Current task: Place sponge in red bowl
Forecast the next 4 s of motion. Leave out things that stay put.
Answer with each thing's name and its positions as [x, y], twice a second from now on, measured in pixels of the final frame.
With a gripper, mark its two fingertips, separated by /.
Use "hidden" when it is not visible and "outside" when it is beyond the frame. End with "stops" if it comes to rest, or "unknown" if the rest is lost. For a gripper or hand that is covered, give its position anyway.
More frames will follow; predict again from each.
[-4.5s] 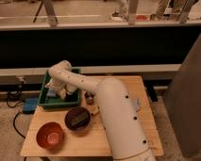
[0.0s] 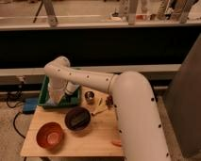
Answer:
blue sponge: [52, 100] [48, 102] [47, 100] [47, 97] [48, 106] [50, 114] [48, 125] [49, 130] [47, 132]
robot's right gripper: [54, 103]/[53, 103] [48, 102]/[47, 102] [47, 101]/[46, 101] [48, 98]/[47, 97] [56, 103]/[54, 103] [55, 111]/[53, 110] [52, 126]/[50, 127] [59, 128]/[43, 133] [52, 130]/[41, 134]

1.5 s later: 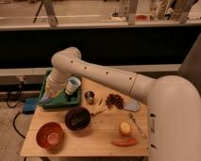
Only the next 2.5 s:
blue sponge: [47, 97] [48, 106] [50, 114] [48, 125] [49, 130] [47, 132]
robot's right gripper: [48, 98]/[47, 97] [56, 103]/[54, 103] [55, 111]/[53, 110] [52, 126]/[50, 127] [59, 128]/[43, 133] [52, 130]/[41, 134]

